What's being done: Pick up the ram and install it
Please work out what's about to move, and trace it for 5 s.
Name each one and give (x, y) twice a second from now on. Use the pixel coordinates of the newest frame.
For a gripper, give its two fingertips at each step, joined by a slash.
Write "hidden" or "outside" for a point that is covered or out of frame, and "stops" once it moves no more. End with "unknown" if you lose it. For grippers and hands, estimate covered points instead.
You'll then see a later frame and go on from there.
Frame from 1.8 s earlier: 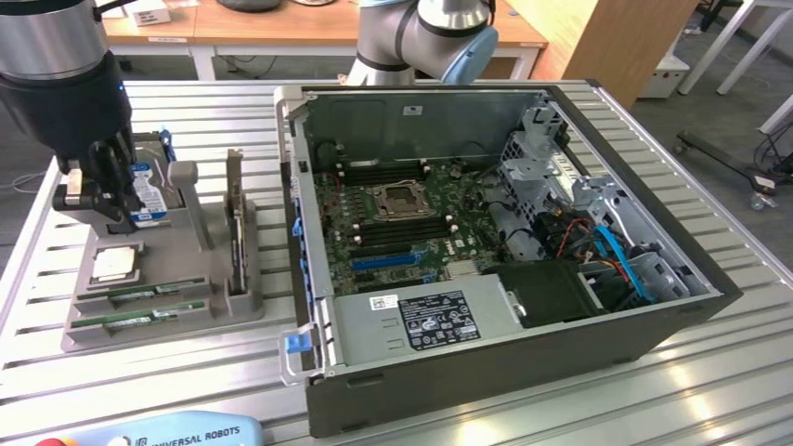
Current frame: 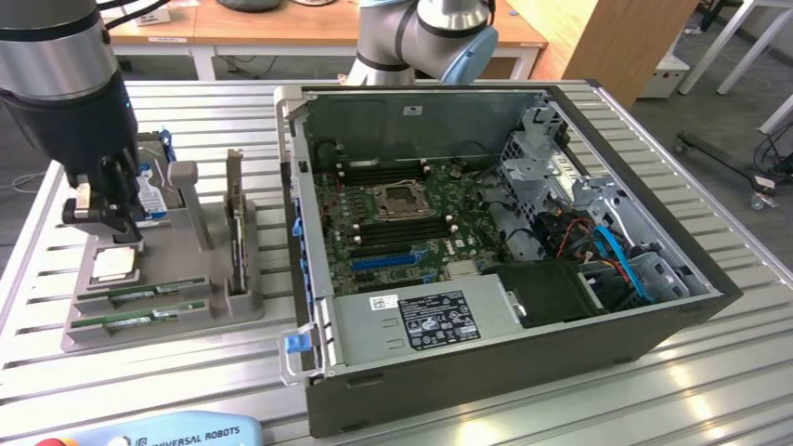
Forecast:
black robot gripper: (105, 233)/(115, 219) (107, 236)/(117, 222) (107, 240)/(117, 226) (106, 244)/(116, 231) (105, 249)/(115, 235) (103, 257)/(113, 242) (101, 262)/(111, 247) (99, 264)/(109, 249) (102, 266)/(111, 251) (104, 269)/(113, 254) (106, 271)/(115, 256)

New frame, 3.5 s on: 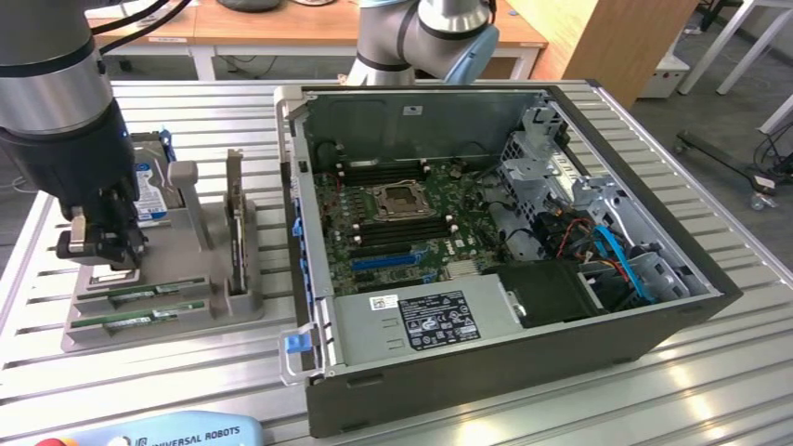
black robot gripper: (99, 264)/(109, 249) (102, 266)/(111, 251) (104, 269)/(113, 254) (106, 271)/(115, 256) (108, 274)/(117, 259) (110, 278)/(119, 263) (111, 278)/(120, 264) (111, 280)/(120, 265) (111, 281)/(120, 266) stops

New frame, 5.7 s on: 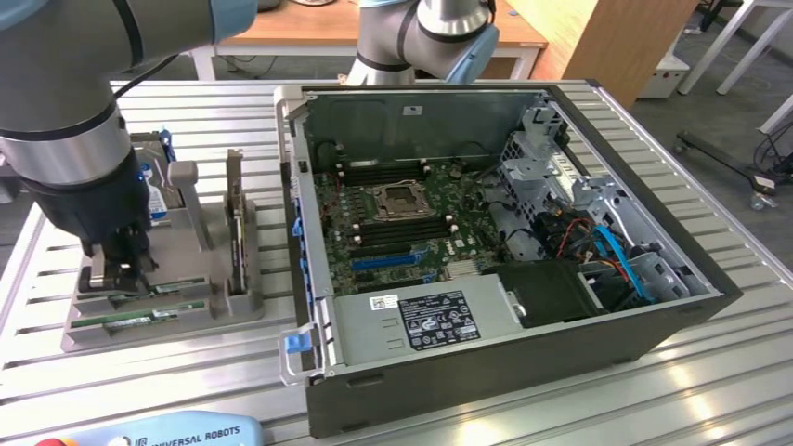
black robot gripper: (115, 290)/(123, 275) (116, 292)/(123, 277) (116, 294)/(124, 280) (116, 296)/(124, 281) (116, 298)/(124, 283) (117, 299)/(125, 285) (118, 301)/(126, 286) (120, 303)/(127, 288) (122, 306)/(128, 291) stops

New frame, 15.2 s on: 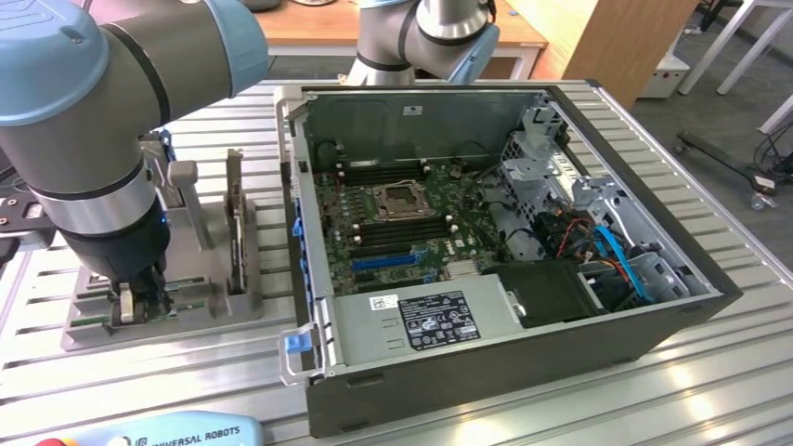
green RAM stick: (139, 317) (139, 317) (138, 316) (137, 314) (137, 313) (134, 308) (131, 302) (127, 297) (124, 292) (121, 288) (118, 285)
black robot gripper: (136, 316)/(138, 312) (136, 316)/(138, 312) (136, 315)/(137, 311) (135, 313)/(136, 309) (134, 310)/(135, 306) (131, 306)/(132, 302) (128, 300)/(129, 296) (124, 294)/(125, 291) (120, 289)/(121, 286) (117, 285)/(118, 281) (114, 280)/(115, 277)

